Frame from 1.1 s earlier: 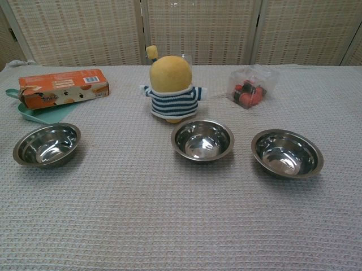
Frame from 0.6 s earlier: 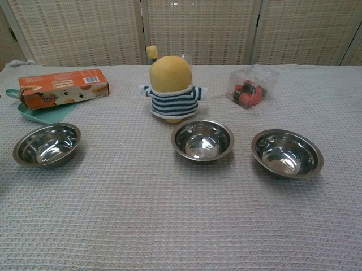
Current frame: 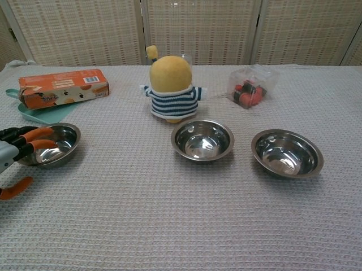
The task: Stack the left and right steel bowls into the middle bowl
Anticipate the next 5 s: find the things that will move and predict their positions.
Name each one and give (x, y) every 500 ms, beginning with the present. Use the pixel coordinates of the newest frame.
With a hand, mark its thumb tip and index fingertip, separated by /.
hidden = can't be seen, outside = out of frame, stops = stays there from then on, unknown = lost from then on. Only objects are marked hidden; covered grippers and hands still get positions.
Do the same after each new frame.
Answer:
steel bowl: (48, 146) (62, 146) (95, 120) (160, 122) (200, 134) (203, 140) (201, 143) stops
steel bowl: (287, 154) (287, 154) (287, 154) (287, 154) (287, 154) (287, 154) (287, 154) (287, 154) (287, 148) (277, 119) (229, 103)
left robot hand: (31, 180)/(57, 146) (48, 164)/(50, 156) (79, 137)/(81, 129) (141, 134)/(144, 127) (179, 146)/(187, 134) (169, 149)/(199, 111) (125, 142)/(155, 101) outside outside outside outside
right robot hand: outside outside outside outside outside outside outside (324, 173)/(294, 136) (306, 179)/(291, 158) (283, 147)/(286, 141) (239, 128)/(240, 121)

